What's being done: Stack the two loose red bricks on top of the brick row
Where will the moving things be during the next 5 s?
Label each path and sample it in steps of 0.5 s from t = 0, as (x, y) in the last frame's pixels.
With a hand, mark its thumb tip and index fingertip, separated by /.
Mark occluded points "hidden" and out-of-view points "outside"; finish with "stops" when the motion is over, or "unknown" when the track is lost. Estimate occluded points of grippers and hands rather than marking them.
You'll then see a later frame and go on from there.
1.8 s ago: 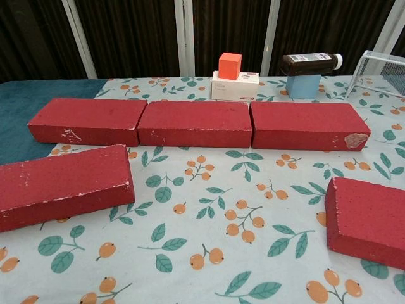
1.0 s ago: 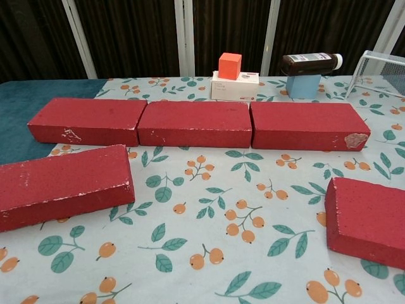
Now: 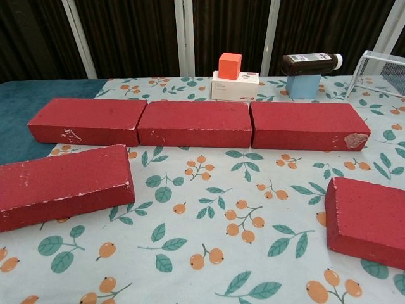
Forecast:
red brick: (404, 227) (404, 227) (404, 227) (404, 227) (404, 221) (391, 165) (340, 90) (267, 80) (251, 89) (249, 96) (248, 102)
right robot hand: outside (404, 244)/(391, 179) (404, 245)/(386, 178) (404, 248)/(381, 180) (404, 245)/(380, 178) (391, 191)/(366, 126) (331, 111)/(306, 57) (257, 97)/(236, 55) (242, 104)/(226, 66) (241, 111)/(226, 74) (240, 117)/(225, 81)

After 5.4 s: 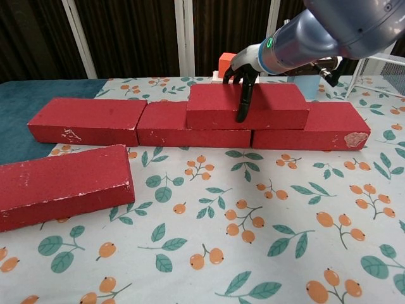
left robot hand: outside outside outside outside outside outside outside outside outside (0, 158)/(19, 107) (32, 192)/(64, 132)
right robot hand: (239, 121)/(225, 85) (239, 122)/(225, 85) (239, 122)/(225, 85) (242, 121)/(227, 83) (253, 112)/(234, 72) (281, 101)/(258, 56) (401, 94)/(373, 27) outside outside outside outside

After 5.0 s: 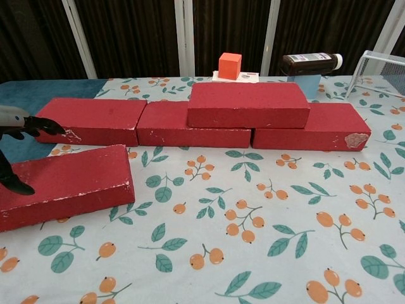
red brick: (52, 187) (52, 187) (52, 187) (52, 187) (52, 183) (51, 164) (71, 121) (91, 71) (108, 72) (119, 86) (126, 95)
left robot hand: (32, 192)/(64, 132) (51, 205)/(80, 145) (56, 210)/(85, 149) (57, 210)/(87, 152) (58, 205)/(86, 148) (55, 185)/(81, 128) (68, 134)/(106, 91) (89, 81)/(121, 49) (105, 82)/(137, 51) (115, 95)/(147, 64) (123, 105)/(156, 74)

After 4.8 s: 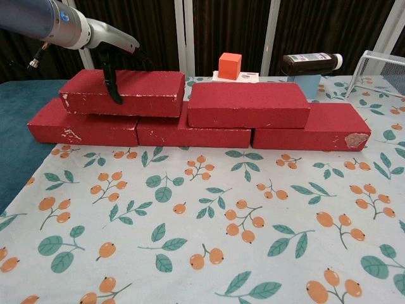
red brick: (123, 94) (131, 98) (133, 97) (134, 98) (132, 96) (132, 96) (134, 99) (134, 101) stops
left robot hand: (120, 103)/(153, 72) (127, 108)/(162, 77) (130, 106)/(164, 76) (131, 108)/(165, 78) (130, 107)/(163, 75) (130, 107)/(162, 75) (133, 110)/(164, 79) (134, 112)/(164, 81) stops

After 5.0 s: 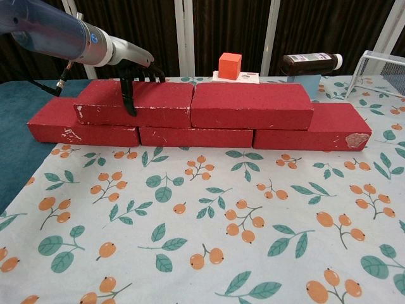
left robot hand: (134, 115)/(163, 83) (135, 116)/(164, 81) (135, 114)/(165, 80) (130, 106)/(160, 69) (92, 94)/(119, 58) (49, 108)/(77, 77) (48, 122)/(77, 92) (51, 127)/(79, 97) (52, 128)/(80, 98) (58, 130)/(84, 98) (54, 126)/(77, 103)

